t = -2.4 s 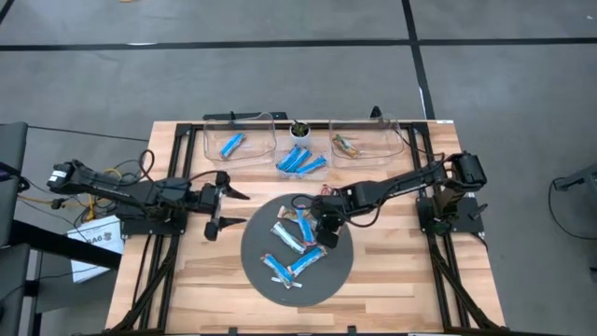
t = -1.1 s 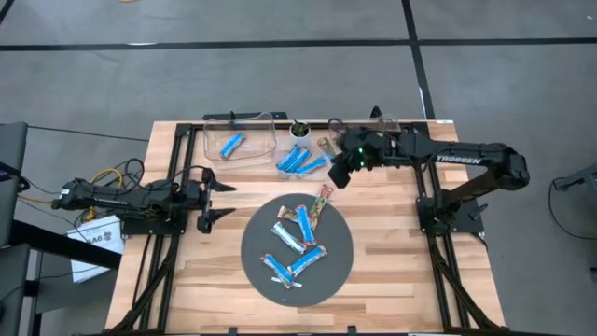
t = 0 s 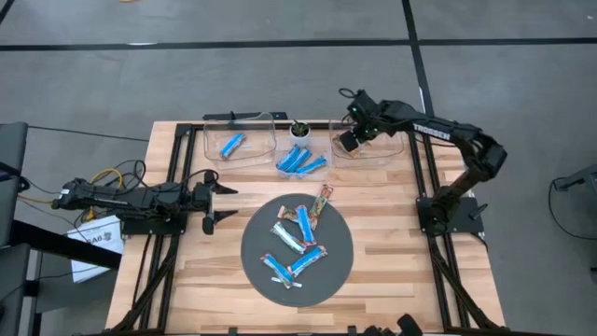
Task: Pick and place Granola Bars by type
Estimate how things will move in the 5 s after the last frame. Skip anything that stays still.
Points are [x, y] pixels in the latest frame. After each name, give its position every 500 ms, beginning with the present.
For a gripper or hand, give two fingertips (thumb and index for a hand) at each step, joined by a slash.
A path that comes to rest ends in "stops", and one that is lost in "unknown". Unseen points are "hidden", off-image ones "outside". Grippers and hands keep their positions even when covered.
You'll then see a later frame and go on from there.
robot's right gripper: [358, 136]/[359, 135] [360, 144]/[360, 144] [359, 146]/[361, 144] [356, 147]/[358, 145] [342, 141]/[344, 139] [330, 172]/[331, 168] [325, 218]/[324, 214] [324, 247]/[321, 243] [322, 255]/[317, 246] [320, 259]/[316, 251] [317, 260]/[312, 251]

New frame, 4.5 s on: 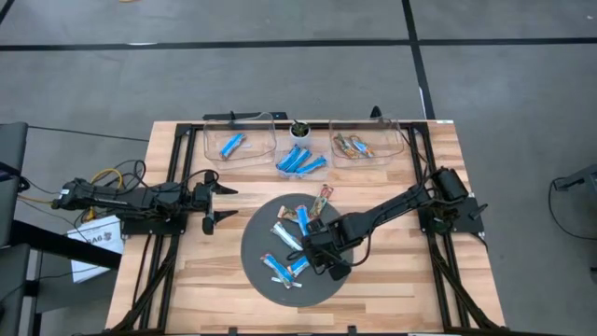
blue granola bar: [307, 260] [307, 260] [307, 260] [307, 260] [307, 260] [307, 260] [307, 260] [306, 261] [306, 260] [307, 251] [316, 225]
robot's right gripper: [320, 259]/[316, 251] [317, 260]/[312, 251] [315, 261]/[310, 252] [314, 259]/[310, 251] [315, 256]/[311, 247] [311, 265]/[307, 258] [311, 264]/[307, 257] [313, 265]/[309, 258] [311, 261]/[311, 261] [312, 254]/[312, 254] [325, 231]/[325, 231]

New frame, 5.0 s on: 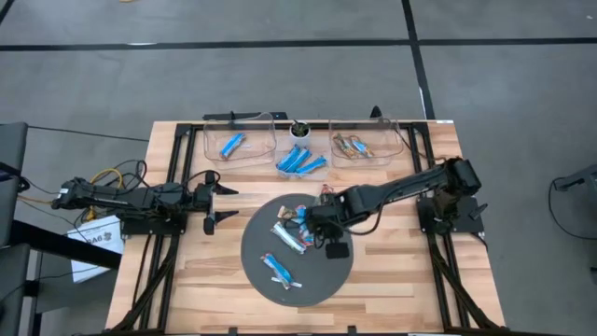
blue granola bar: [316, 225] [343, 187] hidden hidden [368, 134] [363, 143] [368, 145] stops
human hand: outside outside outside outside [358, 334]/[376, 332] [357, 334]/[373, 334] [371, 334]/[387, 334] [380, 334]/[396, 333] outside outside outside
robot's right gripper: [325, 231]/[325, 231] [348, 194]/[348, 194] [363, 153]/[363, 153] [375, 133]/[375, 133] [370, 134]/[370, 134] [361, 142]/[361, 142] [371, 146]/[371, 146] [371, 148]/[372, 147] [367, 146]/[370, 144] [355, 144]/[358, 142] [331, 185]/[331, 181]

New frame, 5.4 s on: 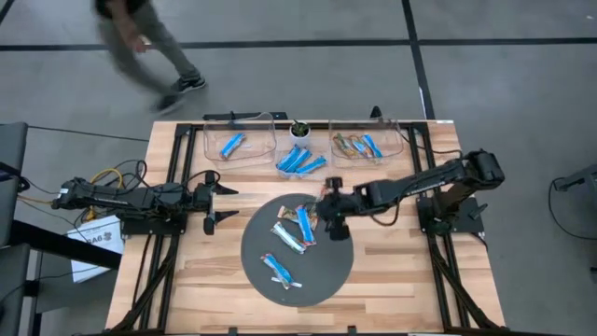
blue granola bar: [277, 271] [277, 271] [277, 271] [277, 271] [277, 271] [277, 271] [277, 271] [278, 272] [278, 272] [274, 265] [272, 259]
robot's right gripper: [321, 212]/[320, 207] [319, 235]/[312, 224] [321, 245]/[312, 237] [303, 243]/[301, 230] [294, 249]/[297, 237] [288, 251]/[293, 239] [289, 245]/[293, 235] [291, 242]/[292, 238] [290, 242]/[292, 238] [287, 235]/[289, 232] [286, 228]/[288, 224]

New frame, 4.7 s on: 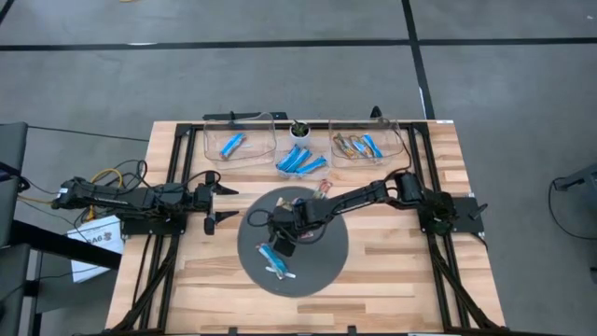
white and blue granola bar: hidden hidden hidden hidden [297, 208] [320, 197] [341, 185] [352, 177] [370, 178] [388, 181] [391, 169]
robot's right gripper: [287, 231]/[288, 227] [285, 229]/[286, 225] [278, 235]/[279, 231] [284, 232]/[286, 228] [303, 216]/[304, 212] [327, 205]/[328, 201] [354, 187]/[355, 183] [360, 183]/[362, 179] [376, 186]/[378, 183] [390, 189]/[393, 186] [391, 186]/[394, 183]

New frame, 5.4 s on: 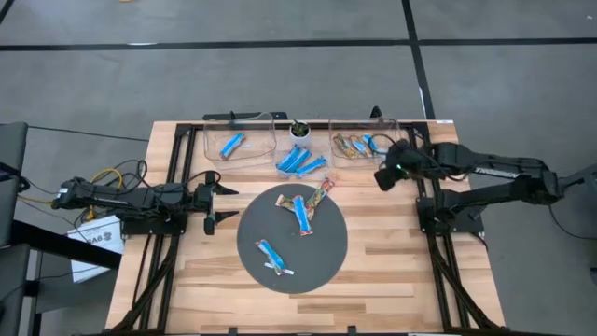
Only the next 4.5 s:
white and blue granola bar: [391, 157] [390, 142] [387, 134] [384, 138] [382, 144] [381, 146] [381, 146] [381, 146] hidden [381, 146]
robot's right gripper: [388, 169]/[391, 167] [382, 147]/[386, 145] [385, 142]/[389, 141] [379, 142]/[383, 141] [378, 146]/[381, 144] [377, 146]/[381, 144] [375, 146]/[381, 143] [368, 142]/[374, 139] [347, 161]/[350, 155] [338, 192]/[339, 184]

